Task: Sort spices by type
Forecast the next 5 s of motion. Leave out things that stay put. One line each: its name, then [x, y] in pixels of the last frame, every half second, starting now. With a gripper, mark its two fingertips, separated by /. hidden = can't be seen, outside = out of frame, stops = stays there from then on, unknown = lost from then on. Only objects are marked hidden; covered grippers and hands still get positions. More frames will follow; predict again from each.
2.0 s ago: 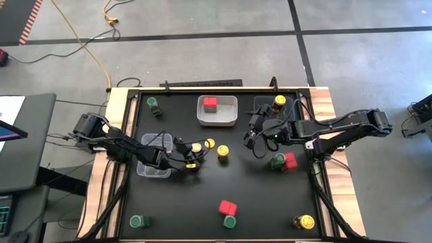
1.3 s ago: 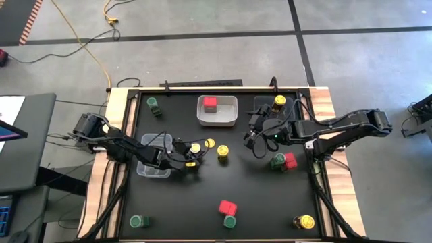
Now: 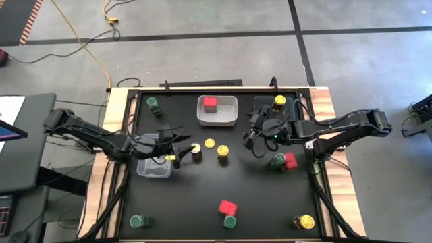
robot's left gripper: [192, 137]/[195, 147] [192, 150]/[190, 161] [180, 147]/[177, 158] stops
robot's right gripper: [235, 129]/[245, 114] [222, 136]/[228, 120] [207, 138]/[212, 122] [208, 146]/[212, 131] [208, 150]/[211, 136] [206, 147]/[210, 133] [206, 149]/[210, 135] [207, 148]/[211, 135] [209, 148]/[212, 135] [209, 148]/[212, 137] [209, 147]/[212, 138]

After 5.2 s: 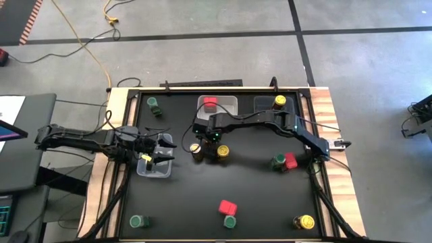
yellow jar lid: [210, 143] [209, 136] [209, 130] [207, 128] [196, 142] [194, 146] stops
robot's right gripper: [209, 147]/[211, 138] [211, 145]/[213, 136] [214, 137]/[215, 127] [207, 134]/[209, 122] [195, 149]/[196, 138] [194, 151]/[195, 141] stops

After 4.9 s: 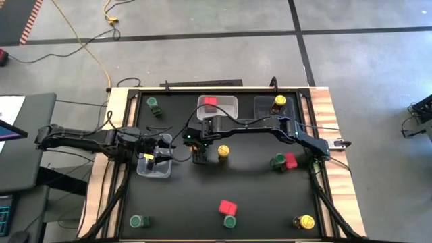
robot's left gripper: [176, 148]/[174, 158] [176, 148]/[174, 158] [176, 148]/[174, 158] [176, 148]/[174, 158] [176, 148]/[175, 158] [176, 144]/[176, 153] [176, 143]/[176, 153] [175, 139]/[177, 151] [180, 141]/[181, 154] [188, 144]/[189, 157] [193, 146]/[194, 159]
robot's right gripper: [194, 154]/[195, 144] [194, 156]/[195, 142] [193, 155]/[195, 140] [195, 146]/[199, 132] [205, 143]/[209, 129] [205, 145]/[210, 131] [205, 147]/[210, 133] [204, 146]/[211, 133] [207, 147]/[213, 133] [214, 137]/[221, 122] [215, 139]/[222, 123]

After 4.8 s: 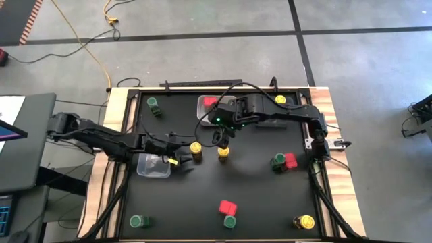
robot's right gripper: [215, 136]/[222, 121] [210, 142]/[216, 126] [204, 145]/[205, 141] [198, 146]/[198, 146] [195, 147]/[195, 146] [196, 151]/[196, 151] [198, 153]/[198, 153] [197, 152]/[198, 150] [196, 156]/[198, 146] [198, 151]/[200, 139] [205, 147]/[208, 135]

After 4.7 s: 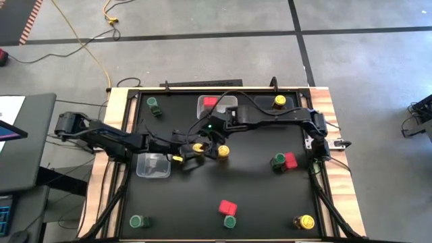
robot's left gripper: [196, 143]/[198, 156] [189, 135]/[190, 148] [176, 135]/[177, 148] stops
robot's right gripper: [201, 149]/[203, 136] [205, 147]/[207, 135] [196, 156]/[199, 144] [194, 151]/[198, 139] [193, 149]/[197, 138] [193, 151]/[197, 137] [194, 151]/[199, 137] [192, 154]/[197, 140] [192, 152]/[197, 138] [196, 155]/[200, 140] [196, 155]/[199, 142]

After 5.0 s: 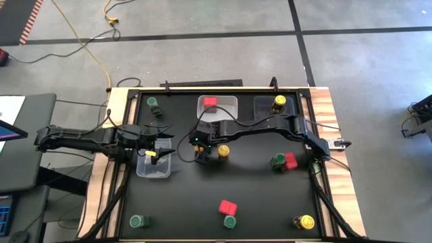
brown spice jar: [200, 153] [201, 147] [202, 140] [210, 132] [246, 114] [262, 109] [266, 107] stops
yellow jar lid: [199, 147] [200, 141] [202, 135] [210, 126] [246, 109] [263, 103] [268, 101] stops
robot's right gripper: [196, 155]/[199, 142] [197, 154]/[199, 144] [196, 149]/[199, 141] [205, 129]/[209, 120] [242, 117]/[246, 108] [264, 109]/[269, 102] [259, 108]/[265, 102] [258, 107]/[264, 101] [260, 106]/[266, 100] stops

